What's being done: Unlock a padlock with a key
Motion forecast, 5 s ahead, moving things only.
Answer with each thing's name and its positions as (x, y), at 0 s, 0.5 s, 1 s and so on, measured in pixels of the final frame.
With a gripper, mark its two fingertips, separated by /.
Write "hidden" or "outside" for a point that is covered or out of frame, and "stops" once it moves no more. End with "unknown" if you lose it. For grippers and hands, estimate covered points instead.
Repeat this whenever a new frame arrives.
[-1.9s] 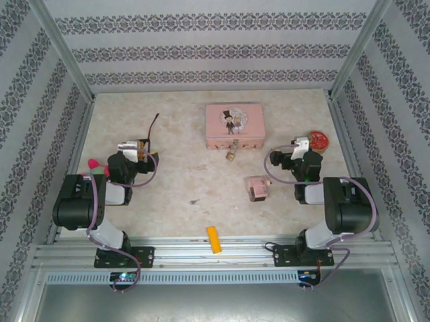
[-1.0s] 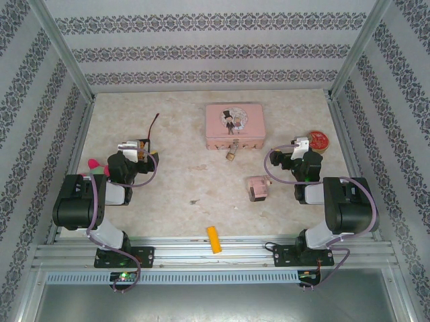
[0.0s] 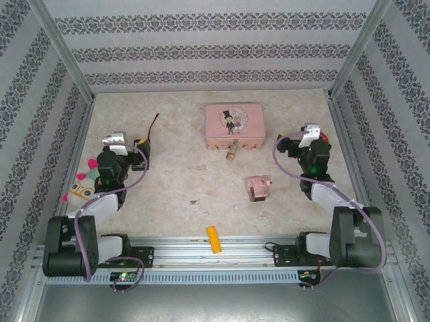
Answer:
pink tin box: (235, 126) (235, 126) (235, 126) (236, 126) (228, 127) (196, 144) (193, 139) stops
brass padlock: (231, 154) (231, 154) (231, 154) (232, 154) (230, 155) (210, 166) (207, 164) (206, 163) (206, 163) hidden hidden
robot's left gripper: (121, 139)/(144, 139) (153, 126)/(173, 121) (198, 121)/(218, 118) (209, 122)/(225, 119) (200, 128)/(212, 125) (169, 150)/(182, 145) (166, 147)/(180, 141) (166, 144)/(182, 137) (154, 134)/(175, 124) (122, 155)/(143, 142) (117, 163)/(138, 150)
robot's right gripper: (281, 135)/(304, 135) (277, 124)/(297, 130) (264, 120)/(280, 128) (254, 121)/(265, 127) (244, 121)/(252, 125) (212, 134)/(221, 136) (206, 128)/(216, 130) (207, 129)/(222, 130) (219, 133)/(235, 129) (202, 196)/(210, 185) (196, 210)/(202, 198)

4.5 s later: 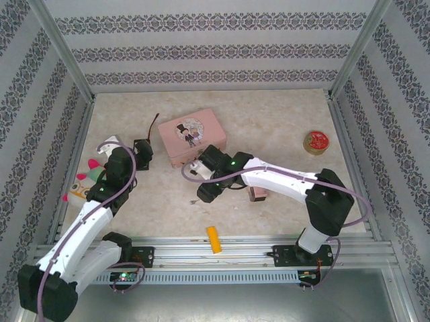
small metal key: (194, 202) hidden hidden hidden hidden hidden hidden hidden hidden (216, 145) (217, 145)
robot's left gripper: (122, 155)/(143, 142) (117, 163)/(138, 150) (116, 164)/(137, 150) (116, 165)/(136, 150) (116, 165)/(136, 151) (116, 165)/(136, 151) (116, 165)/(136, 151) (123, 159)/(143, 147) (170, 151)/(189, 154) (208, 149)/(221, 162) (214, 140)/(225, 152)
robot's right gripper: (202, 195)/(210, 185) (196, 209)/(202, 198) (192, 205)/(197, 196) (190, 201)/(194, 194) (187, 200)/(191, 194) (190, 203)/(193, 198) (194, 197)/(194, 197) (201, 170)/(201, 170) (214, 145)/(214, 145) (215, 139)/(215, 139) (216, 140)/(216, 140)

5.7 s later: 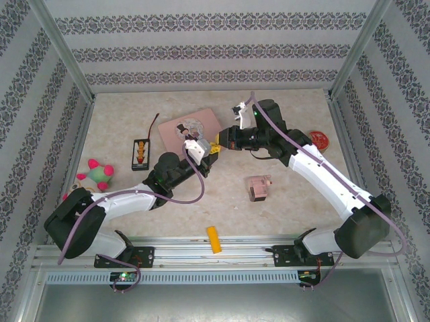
small metal key: (217, 145) (214, 157) (212, 166) (212, 171) (212, 171) (211, 169) (214, 160) (218, 146) (225, 134) stops
robot's left gripper: (220, 146)/(220, 146) (212, 154)/(212, 154) (213, 170)/(213, 171) (213, 173)/(213, 173) (213, 173)/(213, 173) (210, 173)/(210, 173) (194, 155)/(202, 172) (191, 142)/(201, 153) (199, 142)/(209, 157) (210, 129)/(217, 141) (218, 131)/(223, 140)
robot's right gripper: (215, 140)/(215, 140) (220, 142)/(225, 136) (213, 160)/(215, 154) (210, 166)/(211, 160) (210, 169)/(211, 163) (209, 168)/(209, 168) (218, 159)/(218, 159) (219, 147)/(219, 147) (229, 134)/(229, 134) stops

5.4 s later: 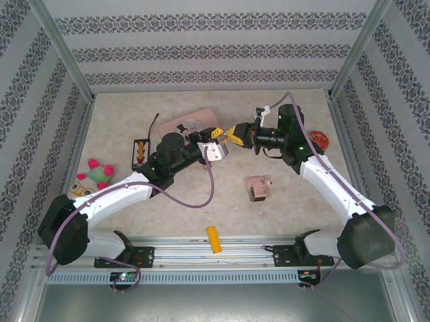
small metal key: (224, 134) (224, 135) (222, 135) (222, 144) (222, 153) (224, 159) (224, 159) (223, 160) (221, 161) stops
robot's left gripper: (223, 131)/(226, 138) (224, 134)/(225, 135) (223, 136)/(223, 136) (218, 140)/(218, 140) (221, 154)/(221, 154) (223, 162)/(223, 162) (222, 161)/(222, 161) (222, 161)/(222, 161) (220, 164)/(220, 164) stops
robot's right gripper: (227, 135)/(227, 135) (227, 135)/(227, 135) (226, 135)/(226, 135) (234, 129)/(237, 132) (236, 149)/(241, 141) (230, 159)/(230, 152) (227, 160)/(227, 155) (224, 165)/(223, 160) stops

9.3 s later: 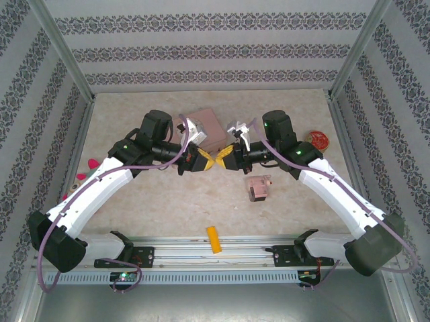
small metal key: (215, 160) (216, 156) (231, 161) (244, 165) (245, 168) (246, 166) (247, 164) (247, 161) (246, 159) (246, 162) (242, 167)
robot's left gripper: (213, 162)/(213, 162) (210, 155)/(211, 161) (184, 133)/(201, 144) (176, 164)/(200, 160) (193, 162)/(213, 156) (196, 162)/(211, 158) (198, 163)/(210, 159) (200, 162)/(210, 160) (200, 162)/(210, 160) (203, 161)/(209, 160) (214, 161)/(220, 159)
robot's right gripper: (216, 161)/(217, 160) (219, 158)/(219, 158) (228, 156)/(228, 156) (247, 169)/(247, 169) (247, 170)/(247, 170) (249, 169)/(249, 169) (248, 166)/(249, 166) (248, 163)/(248, 163) (249, 161)/(249, 161) (248, 162)/(248, 162) (244, 170)/(244, 170)

